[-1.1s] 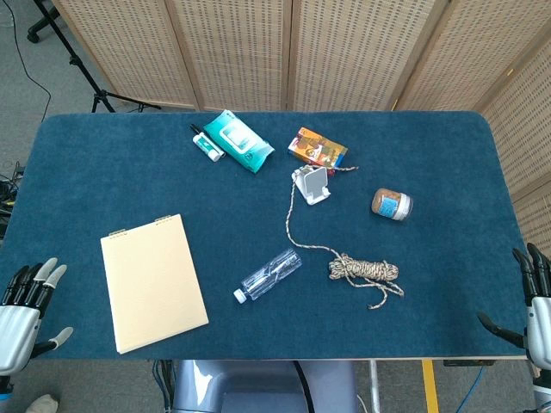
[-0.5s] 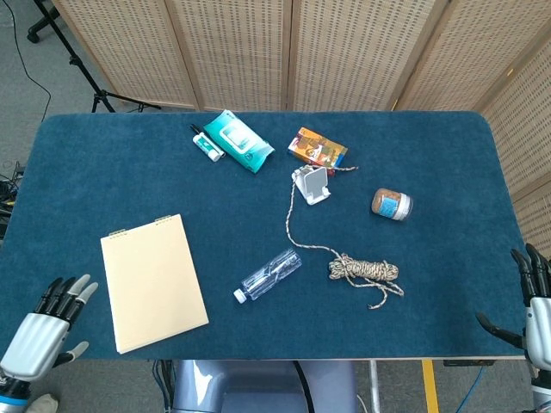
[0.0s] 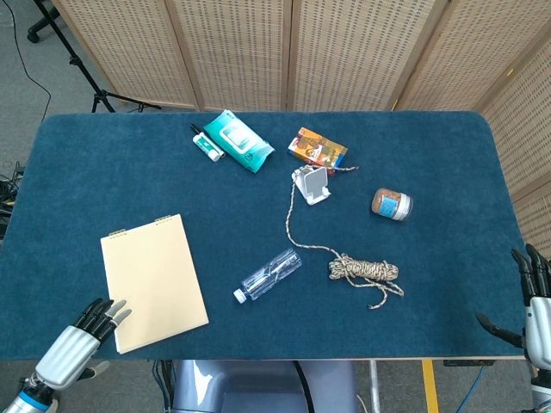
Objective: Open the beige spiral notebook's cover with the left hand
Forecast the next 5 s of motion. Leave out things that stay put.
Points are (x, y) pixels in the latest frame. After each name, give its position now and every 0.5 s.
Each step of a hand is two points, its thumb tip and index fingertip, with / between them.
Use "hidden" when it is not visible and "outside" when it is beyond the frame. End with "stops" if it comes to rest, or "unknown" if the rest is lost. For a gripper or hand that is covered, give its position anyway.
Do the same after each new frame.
beige spiral notebook: (152, 283) (152, 283) (152, 283) (152, 283) (153, 282) (153, 281) (153, 282) (152, 284) (152, 288) (152, 291) (160, 317)
left robot hand: (108, 363)/(130, 311) (116, 359)/(138, 315) (118, 356)/(136, 319) (118, 352)/(134, 319) (118, 350)/(134, 319) (117, 346)/(131, 324) (116, 342)/(129, 328) (114, 334)/(126, 325) (111, 324)/(123, 320) (95, 294)/(108, 289) (113, 309)/(127, 308)

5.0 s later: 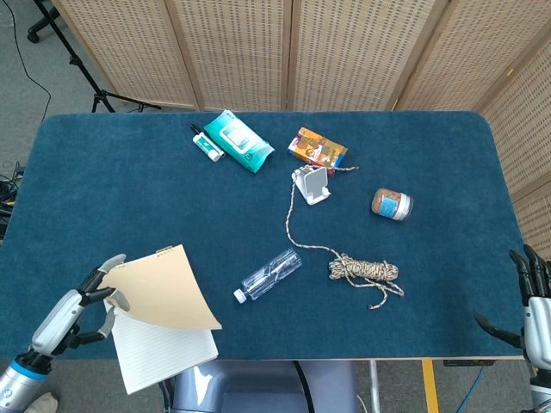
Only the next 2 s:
beige spiral notebook: (160, 317) (161, 324) (150, 309) (139, 280) (142, 262)
left robot hand: (113, 309)/(127, 308) (111, 305)/(125, 304) (77, 239)/(89, 235) (83, 198)/(84, 186) (101, 181)/(91, 158)
right robot hand: (476, 316)/(511, 251) (475, 316)/(510, 251) (472, 314)/(506, 251) (471, 315)/(502, 251) (470, 314)/(499, 250)

